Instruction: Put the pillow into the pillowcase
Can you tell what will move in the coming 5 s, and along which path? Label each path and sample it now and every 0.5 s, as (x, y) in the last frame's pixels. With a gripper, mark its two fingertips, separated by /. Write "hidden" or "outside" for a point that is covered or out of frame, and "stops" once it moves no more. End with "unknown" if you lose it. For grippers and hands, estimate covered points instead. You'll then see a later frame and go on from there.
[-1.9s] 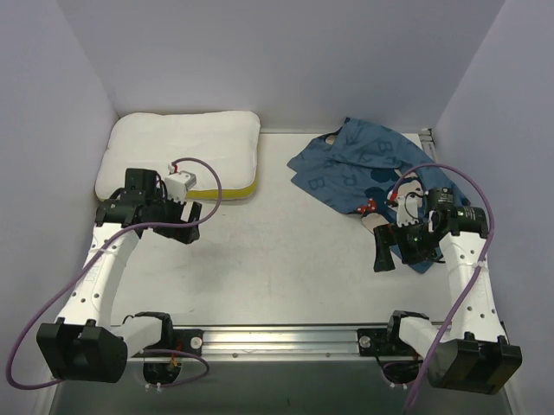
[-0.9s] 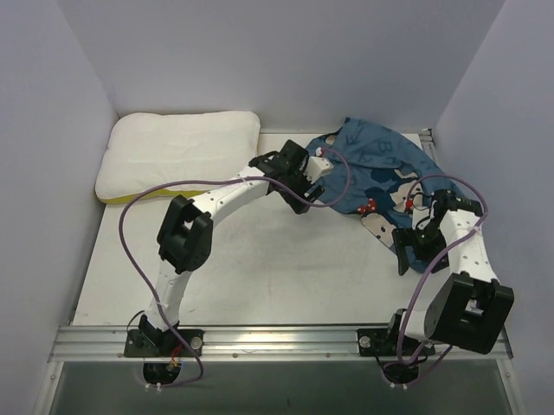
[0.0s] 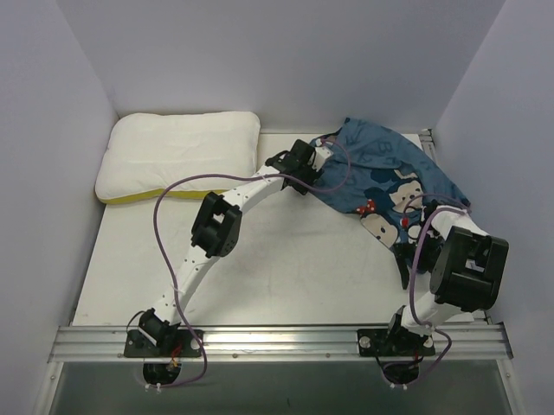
blue Mickey Mouse pillowcase: (380, 180) (377, 190) (373, 196) (365, 198) (339, 190) (323, 216) (310, 240) (294, 268) (298, 266) (324, 254) (336, 249)
robot's left gripper: (300, 181)/(309, 189) (296, 201)/(296, 201) (288, 211)/(288, 211) (284, 131)/(284, 131) (221, 88)/(221, 88) (202, 229)/(202, 229) (196, 270)/(196, 270) (184, 276)/(184, 296) (195, 246)/(206, 271) (192, 213)/(213, 231) (191, 150)/(212, 164)
robot's right gripper: (404, 288)/(428, 287) (401, 270)/(429, 270) (417, 273)/(417, 273) (470, 196)/(470, 196) (456, 199)/(456, 199) (403, 266)/(403, 266) (368, 303)/(369, 286) (348, 269)/(357, 247) (336, 231)/(351, 222) (408, 205)/(422, 204) (372, 210)/(389, 205)

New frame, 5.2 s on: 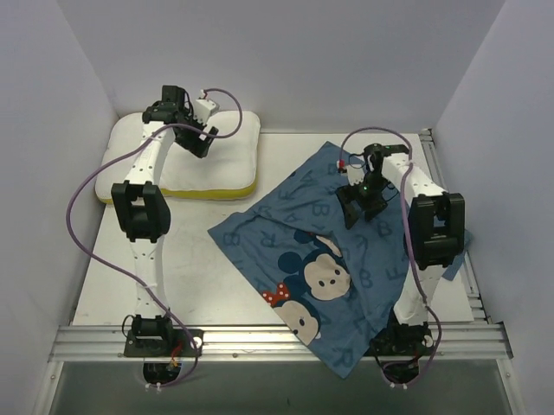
white pillow with yellow edge: (180, 156) (192, 183) (204, 201) (203, 201) (191, 194) (175, 197) (171, 215) (190, 232) (209, 248) (240, 266) (250, 254)
blue Mickey Mouse pillowcase: (336, 249) (344, 243) (351, 238) (351, 238) (349, 237) (341, 230) (336, 223) (336, 223) (337, 222) (341, 220) (342, 219)
robot's left gripper: (185, 140)/(206, 154) (199, 199)/(207, 202) (200, 157)/(212, 178) (232, 183)/(230, 205) (228, 203)/(228, 203) (175, 153)/(175, 153) (172, 200)/(172, 200) (199, 221)/(199, 221) (215, 239)/(215, 239) (257, 266)/(257, 266) (282, 242)/(282, 242)
robot's right gripper: (348, 227)/(363, 221) (347, 219)/(362, 219) (350, 216)/(365, 216) (356, 225)/(376, 221) (355, 243)/(371, 239) (315, 258)/(329, 254) (288, 226)/(303, 223) (324, 205)/(338, 198) (334, 209)/(334, 209) (340, 194)/(340, 194) (338, 214)/(338, 214)

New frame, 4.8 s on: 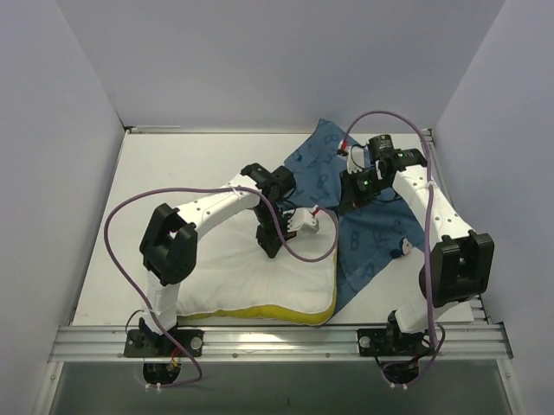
white pillow with yellow edge: (254, 265) (244, 232) (264, 237) (269, 235) (266, 227) (266, 226) (266, 222) (267, 215) (265, 226) (243, 270) (237, 282)
blue Mickey Mouse pillowcase: (342, 218) (341, 220) (346, 221) (347, 206) (344, 206) (331, 201) (330, 200) (330, 198) (337, 210) (340, 252) (340, 264)
robot's left gripper: (274, 257)/(274, 257) (268, 209)/(268, 209) (285, 207)/(285, 207) (288, 192)/(288, 192) (278, 185)/(293, 186) (291, 216)/(303, 242) (279, 235)/(283, 248) (286, 199)/(286, 199) (283, 243)/(283, 243) (268, 258)/(271, 280) (209, 211)/(224, 226)
robot's right gripper: (338, 211)/(338, 211) (339, 214)/(339, 214) (327, 213)/(327, 213) (325, 204)/(325, 204) (314, 201)/(326, 201) (341, 239)/(360, 247) (325, 255)/(343, 263) (307, 255)/(307, 255) (312, 248)/(318, 250) (320, 211)/(332, 206) (278, 173)/(292, 163)

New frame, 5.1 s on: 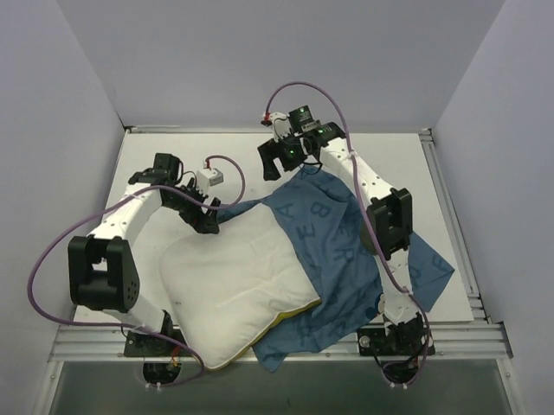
white pillow with yellow edge: (237, 282) (240, 282) (247, 282) (270, 269) (262, 261) (263, 262) (264, 255) (268, 220) (274, 225) (270, 232) (274, 235)
blue Mickey Mouse pillowcase: (340, 264) (342, 263) (348, 262) (359, 247) (346, 239) (338, 238) (336, 235) (325, 218) (324, 214) stops
robot's left gripper: (205, 217)/(220, 232) (208, 234)/(217, 253) (229, 252)/(229, 252) (258, 224)/(258, 224) (231, 213)/(237, 231) (262, 242)/(269, 271) (280, 276)/(281, 284) (275, 211)/(275, 211) (284, 233)/(284, 233) (224, 174)/(246, 183) (197, 178)/(218, 180)
robot's right gripper: (264, 179)/(279, 166) (243, 209)/(253, 197) (245, 211)/(245, 211) (231, 197)/(231, 197) (235, 185)/(248, 182) (317, 228)/(329, 220) (332, 247)/(332, 247) (293, 221)/(293, 221) (290, 224)/(290, 224) (290, 209)/(309, 190) (240, 230)/(253, 207)

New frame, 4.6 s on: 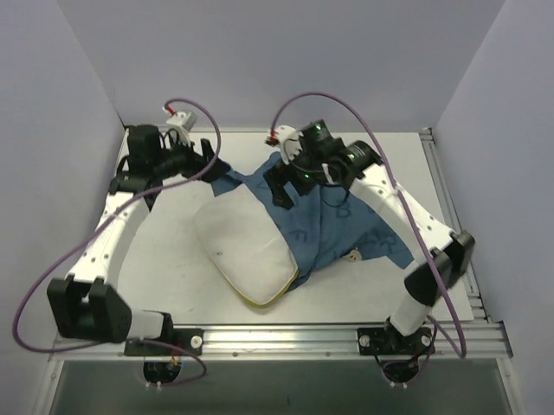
white pillow with yellow edge: (270, 232) (275, 236) (283, 239) (299, 232) (307, 221) (307, 226) (308, 188) (303, 183) (295, 194) (293, 196) (292, 187)
blue Mickey Mouse pillowcase: (324, 209) (327, 211) (331, 213) (331, 210) (322, 200) (322, 201) (307, 185) (297, 181) (291, 187) stops
robot's left gripper: (209, 162)/(231, 169) (197, 176)/(218, 178) (206, 182)/(226, 183) (220, 195)/(220, 195) (218, 220)/(218, 220) (218, 228)/(218, 228) (209, 231)/(209, 231) (201, 221)/(201, 221) (173, 211)/(185, 212) (277, 206)/(279, 237) (305, 227)/(303, 242)
robot's right gripper: (273, 205)/(291, 182) (244, 240)/(256, 216) (263, 233)/(263, 233) (299, 208)/(299, 208) (284, 221)/(298, 196) (257, 262)/(267, 234) (284, 199)/(284, 199) (285, 197)/(287, 193) (280, 216)/(297, 196) (357, 228)/(377, 230) (357, 249)/(375, 255)

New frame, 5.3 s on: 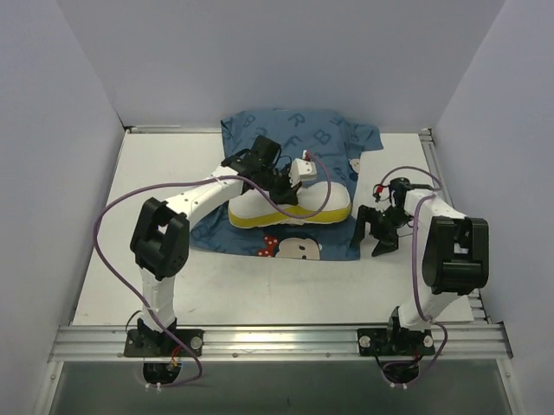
white pillow with yellow edge: (291, 176) (292, 182) (294, 188) (294, 188) (306, 160) (334, 110) (337, 124) (318, 152) (289, 159) (288, 177) (289, 177)
blue Mickey Mouse pillowcase: (290, 183) (292, 186) (295, 188) (296, 187) (306, 171) (324, 155) (331, 167) (311, 144) (282, 137) (280, 149) (284, 153)
robot's left gripper: (299, 203)/(299, 203) (296, 198)/(296, 198) (234, 197)/(246, 211) (205, 227)/(220, 236) (215, 165)/(215, 165) (179, 49)/(179, 49) (168, 37)/(168, 37) (141, 31)/(141, 31) outside outside (67, 24)/(67, 24)
robot's right gripper: (351, 247)/(369, 254) (334, 229)/(336, 230) (353, 228)/(353, 228) (352, 235)/(352, 235) (379, 171)/(379, 171) (470, 74)/(470, 74) (472, 68)/(472, 68) (468, 78)/(468, 78) (505, 55)/(505, 55) (514, 45)/(514, 45) (519, 51)/(519, 51)

